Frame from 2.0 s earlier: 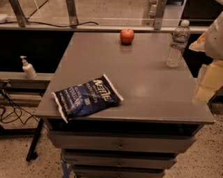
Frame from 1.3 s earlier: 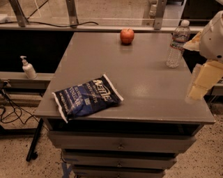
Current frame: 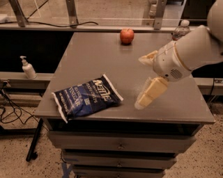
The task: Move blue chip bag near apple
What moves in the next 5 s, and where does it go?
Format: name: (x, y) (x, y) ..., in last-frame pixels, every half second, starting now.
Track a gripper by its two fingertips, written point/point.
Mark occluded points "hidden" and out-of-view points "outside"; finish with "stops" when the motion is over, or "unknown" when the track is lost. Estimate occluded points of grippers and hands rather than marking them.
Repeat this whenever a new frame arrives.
blue chip bag: (87, 98) (87, 98) (87, 98) (87, 98) (87, 98) (86, 97) (85, 96) (89, 89) (95, 82) (104, 76) (110, 68)
robot gripper: (138, 107)/(139, 59) (124, 109)/(129, 64) (124, 109)/(132, 64) (111, 109)/(121, 66) (101, 109)/(111, 71) (97, 107)/(103, 78) (98, 99)/(102, 85) (103, 85)/(104, 80) (108, 73)/(109, 71) (115, 67)/(117, 66) (121, 59)/(122, 58)

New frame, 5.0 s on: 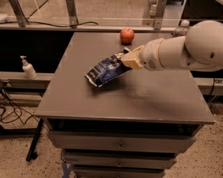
blue chip bag: (110, 68) (116, 58) (121, 51) (123, 49) (125, 46) (127, 48) (128, 48) stops
robot gripper: (121, 59)/(122, 58) (126, 51)/(127, 49) (130, 46)/(130, 43) (132, 44)/(132, 41) (134, 42)/(134, 40) (135, 45)/(137, 41) (133, 50)/(143, 43) (127, 58)/(148, 43) (125, 64)/(150, 44) (131, 68)/(156, 43) (152, 67)/(173, 39)

